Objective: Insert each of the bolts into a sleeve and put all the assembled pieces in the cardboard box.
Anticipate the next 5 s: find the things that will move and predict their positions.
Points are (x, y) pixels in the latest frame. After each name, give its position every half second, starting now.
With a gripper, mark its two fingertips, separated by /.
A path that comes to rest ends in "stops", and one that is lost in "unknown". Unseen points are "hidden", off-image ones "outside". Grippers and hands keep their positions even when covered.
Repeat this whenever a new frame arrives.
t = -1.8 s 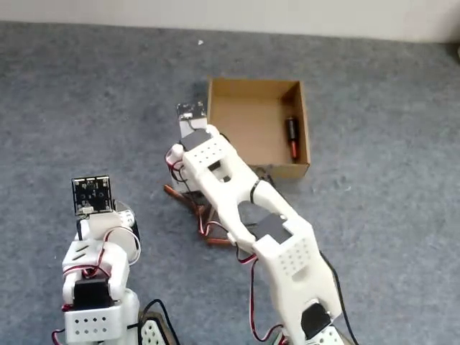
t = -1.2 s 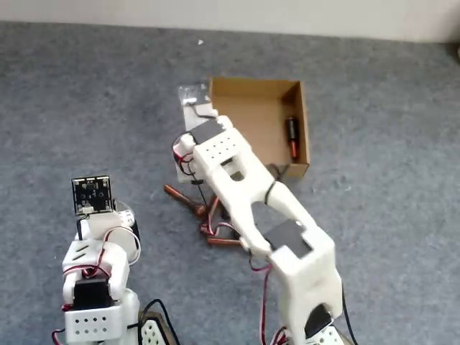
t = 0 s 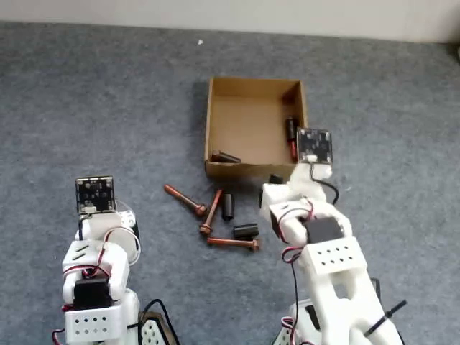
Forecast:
black sleeve: (275, 183) (285, 181) (287, 181) (288, 181) (290, 181) (293, 181) (295, 180) (295, 180) (294, 181) (286, 183) (279, 185)
copper bolt: (186, 200) (186, 200) (186, 200) (186, 200) (186, 200) (186, 200) (186, 200) hidden hidden hidden (179, 154)
left gripper: (109, 201)/(115, 200) (110, 196)/(116, 197) (125, 192)/(132, 195) (134, 186)/(141, 192) (147, 181)/(154, 191) (162, 184)/(165, 200) (174, 187)/(174, 205) (182, 192)/(181, 205) (187, 193)/(187, 200) (182, 177)/(186, 182) (176, 160)/(184, 163)
right gripper: (269, 183)/(282, 185) (279, 183)/(292, 185) (280, 183)/(293, 185) (281, 183)/(294, 185) (284, 182)/(297, 185) (287, 182)/(300, 185) (289, 182)/(302, 185) (289, 182)/(302, 185) (287, 182)/(300, 185) (279, 184)/(293, 185) (270, 185)/(285, 186)

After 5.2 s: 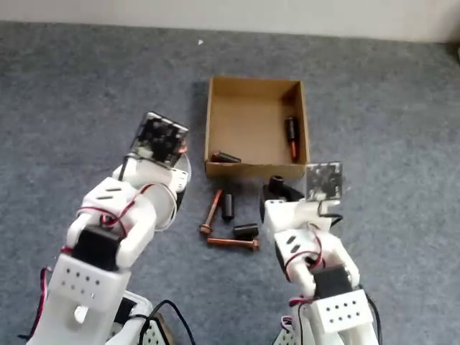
black sleeve: (276, 185) (249, 194) (247, 189) hidden hidden hidden (258, 189) (269, 190) (269, 159) (267, 119) hidden
copper bolt: (179, 154) (202, 153) (237, 160) (240, 161) (238, 164) (240, 171) (259, 184) (269, 185) (269, 155) (267, 116) hidden
left gripper: (174, 154)/(184, 156) (196, 147)/(208, 150) (231, 154)/(245, 157) (235, 154)/(249, 157) (233, 157)/(246, 161) (230, 166)/(247, 172) (187, 169)/(211, 177) (140, 179)/(159, 181) (124, 190)/(140, 190) (121, 193)/(135, 191) (121, 193)/(135, 191)
right gripper: (267, 186)/(282, 186) (240, 196)/(257, 189) (238, 192)/(254, 183) (233, 196)/(247, 184) (232, 196)/(246, 184) (234, 193)/(249, 182) (250, 189)/(268, 183) (260, 190)/(277, 187) (261, 160)/(277, 158) (263, 122)/(277, 120) (270, 126)/(285, 125)

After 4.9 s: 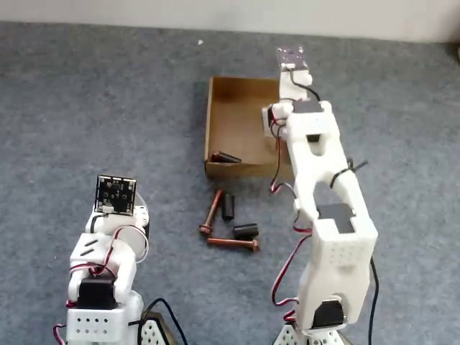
black sleeve: hidden (272, 134) hidden hidden hidden hidden hidden (234, 155) stops
copper bolt: hidden (274, 139) hidden hidden hidden hidden hidden (239, 156) stops
black sleeve: (228, 206) (228, 206) (228, 206) (228, 206) (230, 208) hidden hidden (287, 186) (310, 183) (334, 183) (352, 184)
left gripper: (121, 193)/(135, 191) (121, 193)/(135, 191) (121, 193)/(135, 191) (121, 193)/(135, 191) (121, 193)/(135, 191) (121, 193)/(135, 191) (122, 193)/(137, 194) (129, 194)/(144, 198) (166, 199)/(178, 209) (204, 214)/(211, 228) (226, 223)/(231, 239)
right gripper: (272, 128)/(285, 127) (263, 121)/(285, 117) (240, 161)/(261, 156) (218, 202)/(238, 196) (222, 208)/(236, 205) (226, 199)/(239, 196) (252, 193)/(265, 191) (281, 187)/(294, 188) (303, 183)/(316, 186) (327, 183)/(340, 188) (346, 183)/(358, 189)

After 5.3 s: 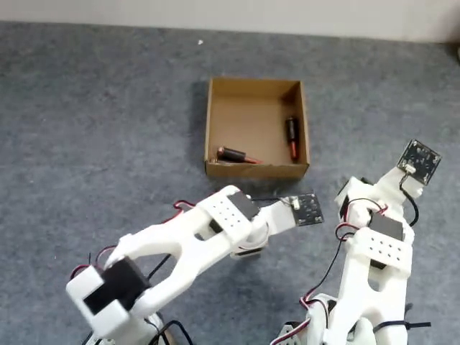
black sleeve: (364, 185) (363, 184) (348, 171) (311, 178) (275, 184) (247, 182) (244, 185) (245, 186) (247, 186) (254, 194) (261, 190)
copper bolt: hidden hidden hidden hidden (223, 149) (223, 151) (235, 155) (242, 164) (247, 176) (254, 190) (261, 186)
left gripper: (240, 229)/(242, 246) (241, 233)/(243, 240) (237, 206)/(242, 212) (228, 177)/(236, 182) (218, 149)/(230, 152) (212, 137)/(226, 139) (225, 143)/(240, 145) (229, 154)/(247, 160) (231, 167)/(253, 177) (202, 168)/(230, 178) (149, 166)/(180, 170)
right gripper: (357, 183)/(369, 190) (356, 182)/(368, 189) (338, 170)/(353, 178) (302, 177)/(318, 180) (265, 185)/(282, 183) (236, 183)/(255, 179) (234, 188)/(252, 181) (236, 188)/(253, 180) (238, 187)/(257, 180) (245, 194)/(263, 188) (252, 190)/(270, 187)

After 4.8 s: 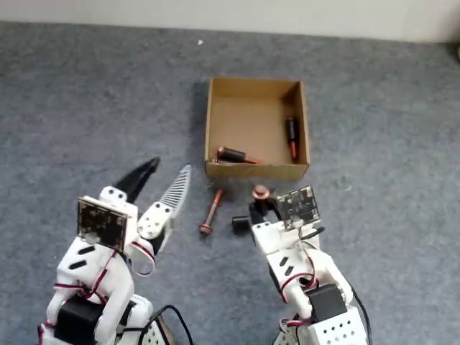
black sleeve: (261, 206) (262, 167) (274, 121) (267, 102) (241, 105) stops
copper bolt: (261, 201) (262, 163) (274, 118) (265, 102) (235, 108) stops
left gripper: (159, 158)/(189, 165) (134, 178)/(165, 179) (121, 185)/(153, 182) (119, 185)/(152, 180) (119, 185)/(152, 180) (105, 185)/(139, 178) (102, 185)/(136, 177) (102, 185)/(136, 177) (102, 185)/(136, 177) (107, 185)/(141, 179) (120, 185)/(152, 184)
right gripper: (252, 205)/(270, 201) (253, 169)/(271, 166) (268, 123)/(282, 121) (271, 114)/(288, 111) (262, 133)/(285, 127) (237, 195)/(254, 182) (238, 228)/(250, 210) (241, 229)/(248, 216) (241, 223)/(248, 212) (247, 219)/(255, 210) (278, 215)/(291, 214)

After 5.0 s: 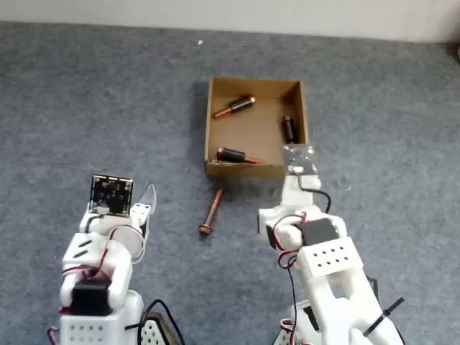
copper bolt: (211, 213) (211, 213) (211, 213) (210, 212) (204, 209) (166, 197) (152, 198) (159, 193) (169, 186) stops
left gripper: (120, 185)/(152, 184) (133, 187)/(165, 194) (164, 193)/(193, 201) (198, 199)/(220, 206) (201, 200)/(211, 204) (163, 185)/(172, 187) (147, 186)/(156, 186) (149, 188)/(154, 184) (153, 188)/(154, 180) (150, 186)/(167, 186) (149, 182)/(178, 203)
right gripper: (278, 215)/(291, 214) (279, 216)/(292, 216) (292, 213)/(305, 214) stops

